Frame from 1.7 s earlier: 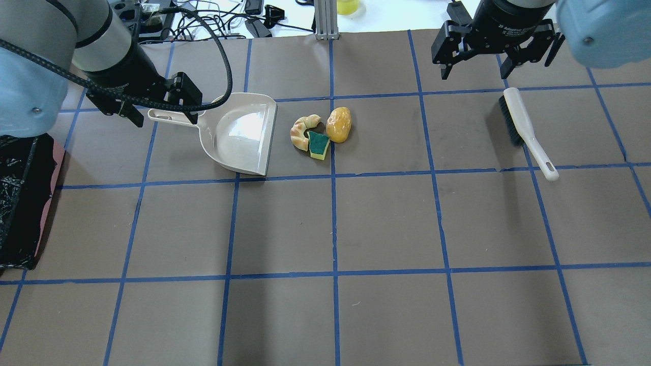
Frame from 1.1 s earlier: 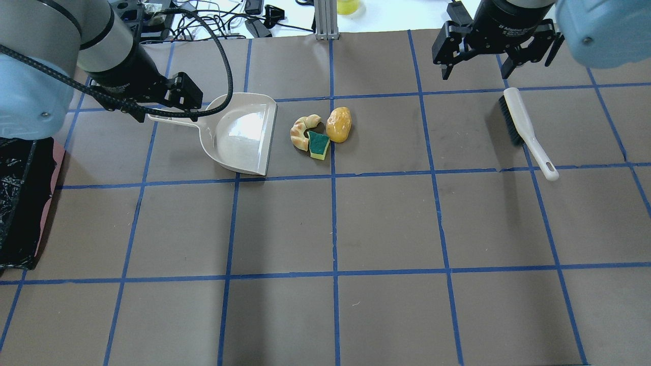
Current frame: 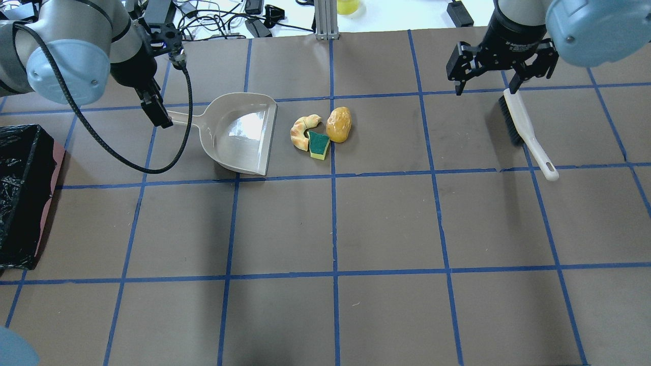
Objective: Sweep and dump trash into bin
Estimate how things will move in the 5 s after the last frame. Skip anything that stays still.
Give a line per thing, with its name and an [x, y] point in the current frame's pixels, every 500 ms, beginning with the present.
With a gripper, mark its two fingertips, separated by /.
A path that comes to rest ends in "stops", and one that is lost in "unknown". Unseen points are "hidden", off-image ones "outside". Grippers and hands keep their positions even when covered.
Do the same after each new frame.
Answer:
white hand brush with black bristles: [525, 129] [525, 129] [525, 129] [525, 129] [524, 129] [516, 131] [510, 123] [488, 118] [426, 122] [377, 130] [355, 133]
robot's left gripper: [157, 95]/[169, 127] [141, 97]/[145, 128] [156, 93]/[151, 124] [176, 101]/[169, 129] [179, 108]/[171, 135] [177, 112]/[170, 137] [176, 120]/[171, 136] [172, 120]/[169, 130] [173, 120]/[171, 130] [178, 122]/[176, 132] [182, 122]/[180, 132]
robot's right gripper: [460, 92]/[510, 91] [507, 118]/[548, 112] [524, 152]/[559, 142] [524, 162]/[556, 153] [530, 166]/[547, 162] [534, 166]/[545, 163] [538, 157]/[549, 155] [496, 151]/[508, 150] [421, 155]/[433, 155] [376, 166]/[387, 166] [362, 174]/[373, 175]

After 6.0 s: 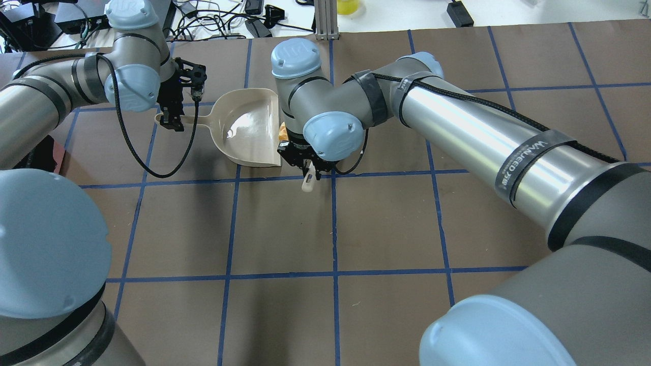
beige dustpan: [236, 126] [236, 126] [236, 126] [236, 126] [236, 126] [236, 126] [237, 124] [232, 118] [203, 117] [124, 138] [41, 163]
white hand brush with black bristles: [309, 138] [280, 137] [250, 135] [231, 133] [242, 131] [256, 128] [296, 106] [376, 83] [448, 86] [491, 90] [516, 93]
toy croissant: [289, 132] hidden hidden hidden hidden [231, 127] [232, 125] [226, 119] [195, 118] [112, 138] [25, 162]
green and yellow sponge: hidden hidden hidden hidden hidden hidden [258, 142] [253, 138] [220, 138] [135, 159] [45, 185]
yellow-brown toy potato: hidden hidden hidden hidden hidden hidden [257, 102] [253, 97] [225, 95] [147, 112] [65, 135]
robot's left gripper: [182, 122]/[181, 132] [182, 122]/[181, 132] [182, 122]/[181, 132] [182, 122]/[181, 132] [183, 122]/[182, 131] [184, 122]/[183, 132] [184, 121]/[183, 131] [178, 116]/[177, 126] [145, 112]/[142, 123] [60, 113]/[53, 125] outside
robot's right gripper: [309, 175]/[319, 177] [273, 174]/[283, 177] [240, 171]/[251, 174] [215, 165]/[225, 170] [226, 170]/[237, 174] [248, 169]/[259, 171] [284, 143]/[296, 145] [369, 120]/[382, 121] [454, 120]/[467, 120] [501, 126]/[514, 126] [527, 125]/[539, 125]

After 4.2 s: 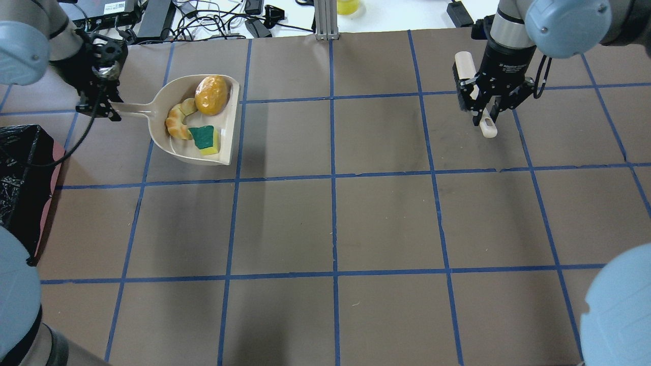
beige dustpan: [188, 118] [83, 150] hidden hidden hidden hidden hidden hidden hidden hidden hidden
white hand brush with black bristles: [472, 90] [503, 90] [518, 96] [523, 106] [526, 113] [524, 116] [522, 120] [521, 124] [520, 127] stops
toy croissant: [179, 119] [69, 150] hidden hidden hidden hidden hidden hidden hidden hidden hidden
green and yellow sponge: [204, 139] [90, 172] hidden hidden hidden hidden hidden hidden hidden hidden hidden
yellow-brown toy potato: [212, 95] [107, 124] hidden hidden hidden hidden hidden hidden hidden hidden [1, 206]
robot's left gripper: [121, 110]/[117, 122] [13, 124]/[4, 136] outside outside outside outside outside outside outside outside outside
robot's right gripper: [476, 123]/[489, 123] [515, 125]/[528, 124] [530, 129]/[541, 128] [537, 144]/[548, 143] [538, 144]/[549, 144] [536, 148]/[547, 148] [535, 151]/[546, 150] [534, 152]/[545, 151] [531, 153]/[548, 152] [530, 153]/[549, 152] [540, 135]/[565, 133]

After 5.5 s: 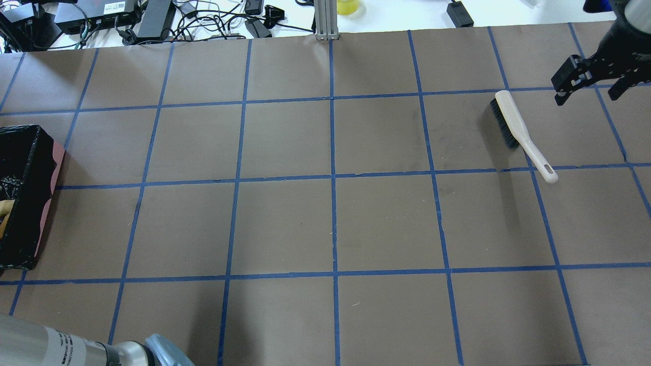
beige dustpan: hidden hidden hidden hidden [4, 116] [52, 117] [133, 105] [193, 110] [211, 121] [221, 128] [226, 131]
robot's left gripper: outside outside outside outside outside outside [67, 74]/[60, 87] [131, 97]/[128, 108] [155, 113]/[151, 123] [167, 117]/[164, 127] [172, 120]/[168, 130]
robot's right gripper: [559, 100]/[609, 95] [496, 66]/[551, 66] [461, 76]/[518, 73] [463, 90]/[522, 87] [463, 93]/[522, 90] stops

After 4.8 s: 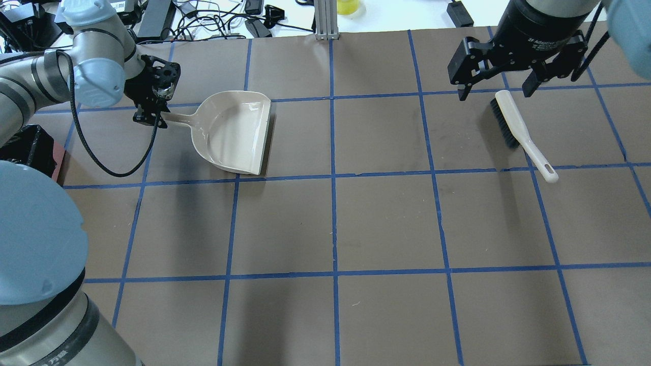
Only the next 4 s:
robot's left gripper: [169, 119]/[165, 129] [173, 120]/[170, 130] [172, 111]/[167, 129] [168, 86]/[169, 116] [164, 68]/[175, 99] [147, 81]/[177, 105] [137, 111]/[185, 121] [131, 104]/[183, 108] [130, 97]/[182, 101]

